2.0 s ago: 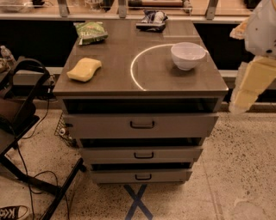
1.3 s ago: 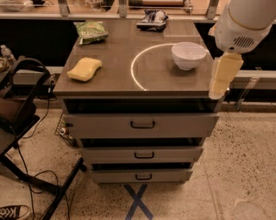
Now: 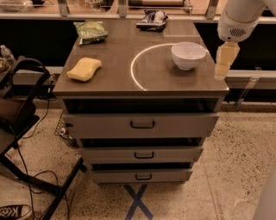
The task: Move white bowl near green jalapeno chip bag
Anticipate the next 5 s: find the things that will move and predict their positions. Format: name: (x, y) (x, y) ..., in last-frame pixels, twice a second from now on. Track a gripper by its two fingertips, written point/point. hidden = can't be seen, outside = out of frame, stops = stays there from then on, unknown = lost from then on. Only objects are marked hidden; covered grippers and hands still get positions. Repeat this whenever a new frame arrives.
robot gripper with yellow fingers: (219, 79)/(220, 29) (214, 79)/(215, 33) (209, 80)/(209, 37) (205, 81)/(203, 39) (201, 82)/(198, 41) (200, 81)/(194, 40) (198, 81)/(190, 41) (196, 84)/(187, 44) (195, 90)/(188, 52) (192, 88)/(188, 55) (191, 81)/(188, 60)

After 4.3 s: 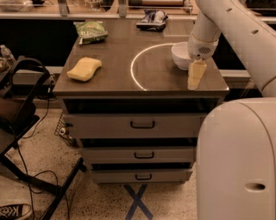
white bowl: (188, 55) (189, 57) (190, 59) (187, 51) (184, 43) (164, 27) (143, 22) (137, 25) (127, 30) (120, 31) (118, 31)
robot gripper with yellow fingers: (192, 89)/(188, 53) (191, 84)/(187, 58) (190, 73)/(188, 63) (188, 64)/(186, 55) (185, 55)/(184, 46) (167, 41)/(165, 32) (147, 36)/(145, 27) (141, 39)/(140, 29) (131, 45)/(130, 34) (124, 47)/(123, 37) (122, 48)/(120, 38)

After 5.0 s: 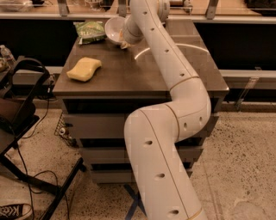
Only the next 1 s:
robot gripper with yellow fingers: (122, 48)/(120, 38) (122, 47)/(119, 36) (121, 46)/(117, 30)

